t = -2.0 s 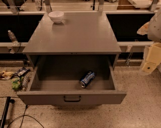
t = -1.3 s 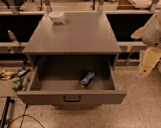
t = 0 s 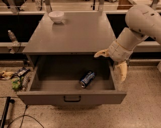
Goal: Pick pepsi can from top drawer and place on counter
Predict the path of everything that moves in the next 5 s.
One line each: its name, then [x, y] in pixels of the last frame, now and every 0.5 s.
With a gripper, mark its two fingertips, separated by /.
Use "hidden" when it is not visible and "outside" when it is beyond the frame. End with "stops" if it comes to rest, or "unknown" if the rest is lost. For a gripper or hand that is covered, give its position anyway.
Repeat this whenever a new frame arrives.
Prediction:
robot gripper with yellow fingers: [94, 56]/[122, 82] [91, 58]/[119, 83] [83, 64]/[112, 86] [78, 67]/[107, 85] [76, 69]/[105, 85] [76, 69]/[102, 85] [75, 68]/[99, 84] [77, 72]/[96, 86] [78, 75]/[93, 87] [78, 79]/[89, 88] [79, 79]/[89, 87]

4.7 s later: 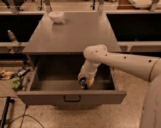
blue Pepsi can: [87, 80] [87, 78] [89, 71] [91, 62] [93, 53] [92, 43] [90, 40] [84, 33] [82, 30] [79, 34] [78, 35]
robot gripper with yellow fingers: [78, 80]/[88, 88] [79, 79]/[89, 87] [80, 72]/[90, 81] [81, 63]/[92, 73] [83, 54]/[93, 65] [81, 44]/[92, 55] [80, 41]/[91, 53] [74, 33]/[86, 43] [72, 30]/[83, 40] [70, 34]/[81, 43] [69, 35]/[79, 44]

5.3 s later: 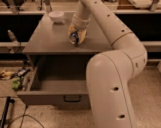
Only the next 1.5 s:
blue Pepsi can: [78, 35] [76, 38] stops
robot gripper with yellow fingers: [69, 35]/[79, 44] [65, 32]/[85, 46] [64, 29]/[88, 46] [64, 29]/[88, 46]

